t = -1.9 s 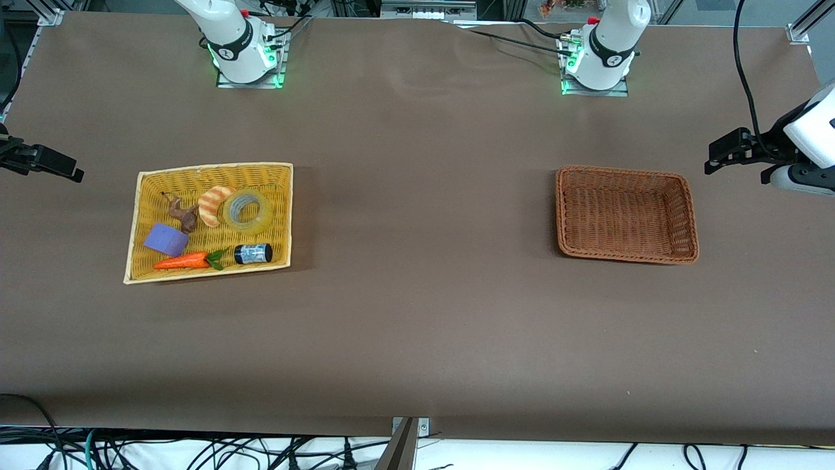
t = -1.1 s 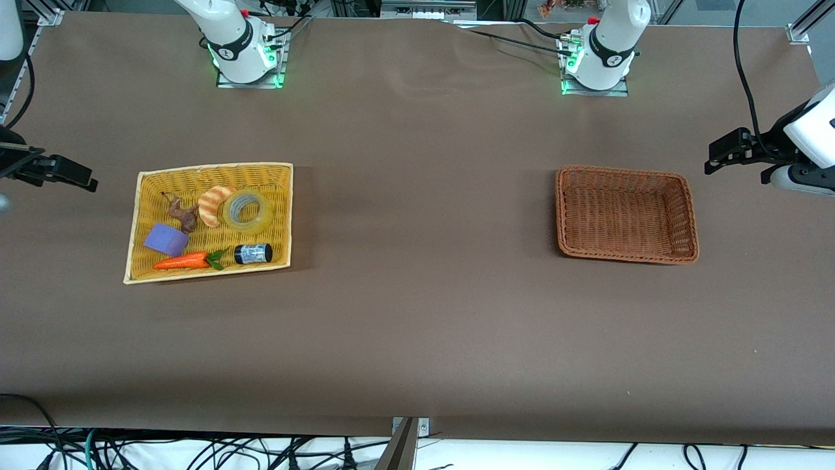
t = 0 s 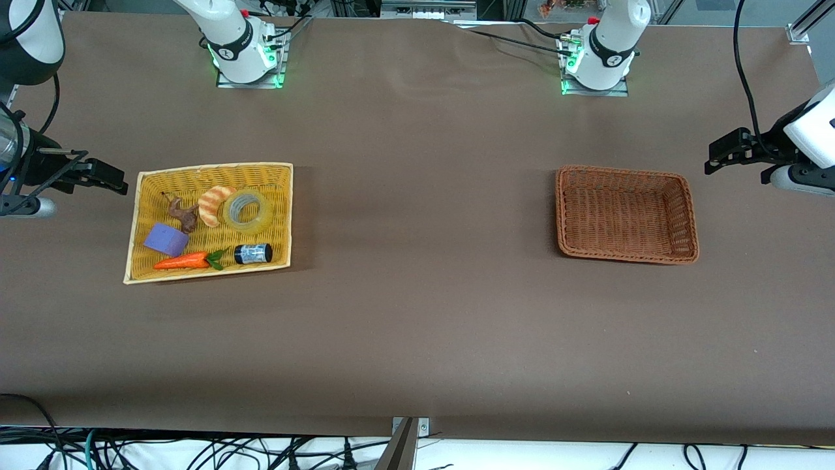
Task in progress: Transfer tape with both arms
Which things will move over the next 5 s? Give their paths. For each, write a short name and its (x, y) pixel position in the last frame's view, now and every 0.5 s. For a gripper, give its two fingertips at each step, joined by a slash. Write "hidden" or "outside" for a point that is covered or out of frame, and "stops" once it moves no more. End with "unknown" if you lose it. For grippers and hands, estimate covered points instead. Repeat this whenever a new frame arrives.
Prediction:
yellowish tape roll: (248, 211) (248, 211) (248, 211) (248, 211) (248, 211) (248, 211) (248, 211) (248, 211) (248, 211) (255, 211) (303, 218)
yellow wicker basket: (211, 221) (211, 221) (211, 221) (211, 221) (211, 221) (211, 221) (211, 221) (211, 221) (211, 221) (211, 221) (228, 222)
purple block: (166, 239) (166, 239) (166, 239) (166, 239) (166, 239) (166, 239) (166, 239) (166, 239) (166, 239) (166, 239) (183, 236)
brown toy animal: (183, 214) (183, 214) (183, 214) (183, 214) (183, 214) hidden hidden hidden hidden hidden (205, 211)
robot's right gripper: (75, 189)/(124, 190) (80, 189)/(129, 190) (82, 189)/(131, 190) (88, 190)/(137, 189) (91, 190)/(140, 189) (123, 212)/(168, 211) (182, 212)/(220, 208) (210, 207)/(244, 204) (221, 208)/(242, 206) (232, 211)/(240, 211) (277, 214)/(285, 216)

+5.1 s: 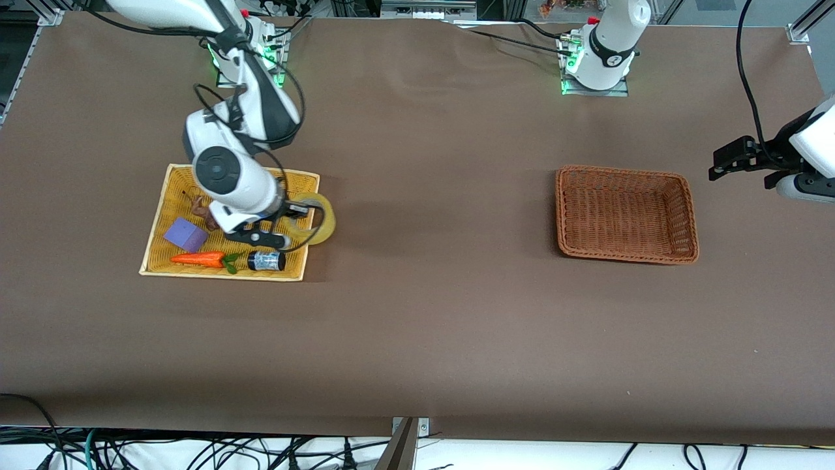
yellowish tape roll: (311, 219) (385, 216) (424, 220) (442, 227) (441, 231) (441, 231) (441, 231) (441, 231) (496, 229) (571, 227) (632, 224)
robot's left gripper: (712, 175)/(764, 183) (712, 175)/(764, 183) (710, 177)/(761, 185) (658, 191)/(702, 202) (582, 208)/(621, 217) (474, 212)/(513, 215) (435, 220)/(471, 222) (446, 232)/(473, 234) (457, 236)/(465, 237) (555, 224)/(565, 224) (647, 223)/(655, 224)
robot's right gripper: (284, 214)/(293, 215) (356, 207)/(364, 209) (415, 213)/(422, 216) (423, 219)/(430, 222) (410, 216)/(439, 228) (354, 239)/(388, 256) (279, 257)/(313, 276) (197, 226)/(237, 236) (112, 184)/(155, 186) (73, 172)/(120, 172) (76, 173)/(125, 172)

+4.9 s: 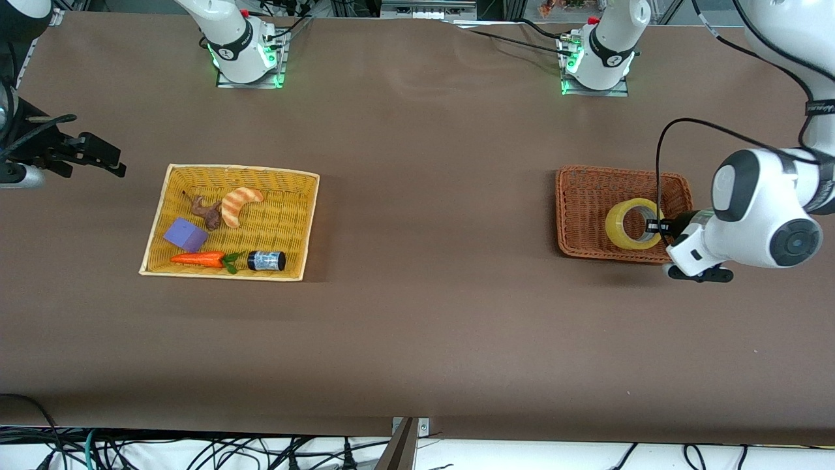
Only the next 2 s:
yellowish tape roll: (634, 225) (622, 221) (610, 218) stops
robot's left gripper: (649, 224)/(658, 225) (623, 219)/(638, 221) (655, 210)/(701, 217) (707, 160)/(765, 163) (687, 169)/(739, 172)
robot's right gripper: (73, 173)/(122, 173) (88, 170)/(129, 166) (67, 182)/(113, 179) (95, 184)/(148, 178) (75, 164)/(127, 158)

